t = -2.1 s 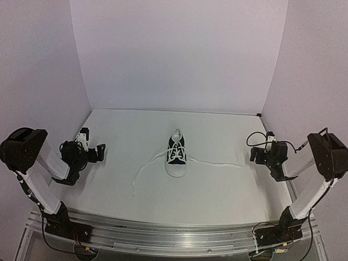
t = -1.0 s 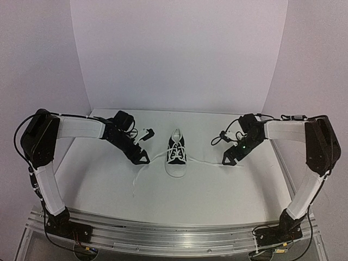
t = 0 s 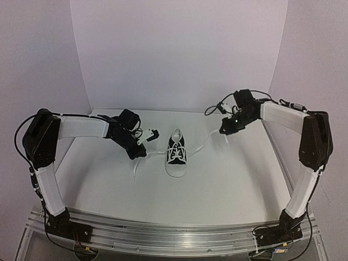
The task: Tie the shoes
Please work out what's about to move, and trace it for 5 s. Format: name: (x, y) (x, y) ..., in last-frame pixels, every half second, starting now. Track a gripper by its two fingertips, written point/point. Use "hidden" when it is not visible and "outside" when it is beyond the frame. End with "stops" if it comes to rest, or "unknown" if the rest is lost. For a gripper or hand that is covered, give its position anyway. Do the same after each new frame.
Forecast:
white shoelace: (176, 153) (171, 149) (164, 150) (162, 152) (160, 152) (161, 153) (163, 155) (166, 157) stops
robot's left gripper: (145, 156)/(145, 156) (149, 144)/(149, 144) (149, 144)/(149, 145) (138, 141)/(139, 141) (137, 145)/(137, 145) (137, 145)/(137, 145) (143, 152)/(143, 153) (155, 154)/(152, 170) (162, 146)/(165, 152) (164, 148)/(164, 149) (164, 133)/(164, 133)
robot's right gripper: (220, 133)/(220, 133) (159, 103)/(159, 103) (143, 132)/(155, 134) (153, 128)/(163, 124) (139, 169)/(147, 162) (144, 167)/(145, 166) (155, 157)/(155, 157) (178, 159)/(178, 159) (178, 156)/(178, 156) (178, 153)/(178, 153) (169, 147)/(169, 147)

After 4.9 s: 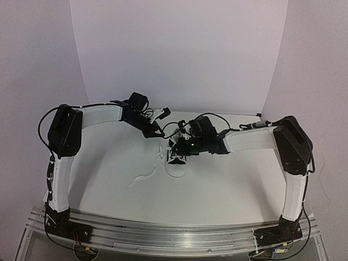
robot's left gripper: (164, 136)/(164, 136) (163, 145)/(163, 146) (167, 153)/(170, 159) (162, 128)/(163, 134) (160, 136)/(162, 143) (164, 138)/(164, 144) (167, 135)/(167, 142) (162, 126)/(163, 132) (161, 134)/(162, 142) (164, 141)/(163, 149) (167, 141)/(167, 148)
robot's right gripper: (173, 150)/(173, 150) (170, 143)/(170, 144) stops

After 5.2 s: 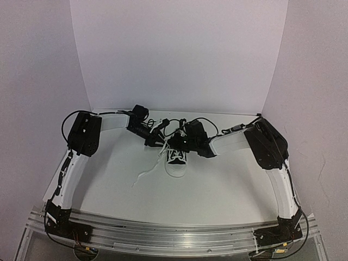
white shoelace: (167, 153) (167, 153) (167, 153) (166, 153) (166, 153) (173, 147) (176, 147) (177, 148) stops
robot's left gripper: (167, 142)/(167, 146) (166, 140)/(166, 140) (163, 142)/(163, 143) (162, 142)/(162, 142) (162, 142)/(162, 142) (157, 137)/(158, 137) (149, 137)/(149, 137) (127, 136)/(128, 137) (124, 136)/(124, 136) (143, 106)/(143, 106) (146, 106)/(147, 106)
robot's right gripper: (169, 142)/(169, 142) (165, 141)/(170, 142) (155, 159)/(163, 153) (139, 181)/(143, 169) (145, 174)/(145, 174) (178, 136)/(178, 136) (223, 136)/(223, 136) (239, 144)/(239, 144) (231, 153)/(232, 154) (217, 140)/(232, 146) (162, 136)/(168, 130)

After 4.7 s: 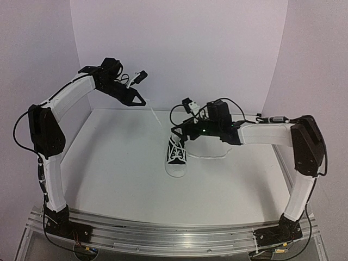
robot's left gripper: (145, 104)/(145, 104) (147, 106)/(147, 106) (147, 105)/(147, 105) (135, 151)/(138, 159) (161, 127)/(161, 139) (171, 138)/(172, 146) (178, 142)/(179, 146) (179, 144)/(179, 144) (178, 146)/(178, 146) stops
robot's right gripper: (174, 130)/(185, 123) (163, 134)/(167, 130) (165, 136)/(165, 136) (170, 139)/(170, 139) (169, 138)/(169, 138) (170, 134)/(170, 134) (170, 133)/(170, 133) (172, 141)/(184, 136) (215, 137)/(231, 142) (224, 153)/(234, 156) (224, 147)/(225, 147)

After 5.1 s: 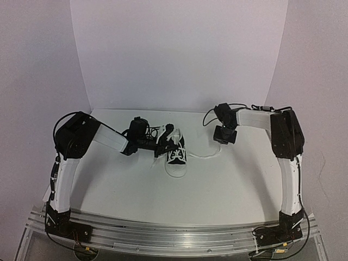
white shoelace: (178, 153) (173, 148) (171, 151) stops
robot's left gripper: (178, 147)/(178, 147) (176, 147)/(176, 148) (175, 150)/(175, 150) (176, 149)/(176, 149) (175, 149)/(175, 149) (175, 149)/(175, 149) (175, 145)/(176, 153) (157, 124)/(154, 137) (166, 140)/(163, 152) (162, 151)/(162, 151) (161, 158)/(161, 158)
robot's right gripper: (221, 142)/(221, 142) (157, 111)/(157, 111) (157, 123)/(170, 128) (173, 123)/(185, 128) (170, 138)/(179, 140) (165, 139)/(172, 141) (169, 138)/(169, 138) (172, 141)/(172, 141) (171, 140)/(171, 140) (172, 141)/(172, 141) (171, 134)/(171, 134)

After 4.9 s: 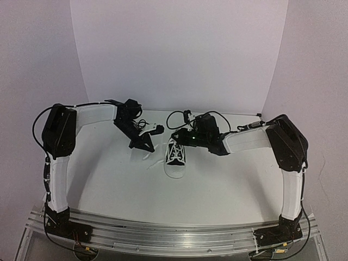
robot's left gripper: (154, 152)/(154, 152) (167, 169)/(167, 169) (171, 167)/(171, 167) (170, 167)/(170, 167) (170, 168)/(169, 168) (168, 167)/(168, 167) (171, 146)/(169, 161) (175, 145)/(177, 159) (170, 146)/(174, 159) (173, 140)/(177, 156) (175, 143)/(178, 153)
robot's right gripper: (172, 136)/(172, 136) (166, 137)/(167, 138) (162, 141)/(173, 144) (172, 135)/(181, 140) (165, 156)/(172, 161) (174, 160)/(174, 160) (178, 151)/(178, 151) (178, 147)/(178, 147) stops

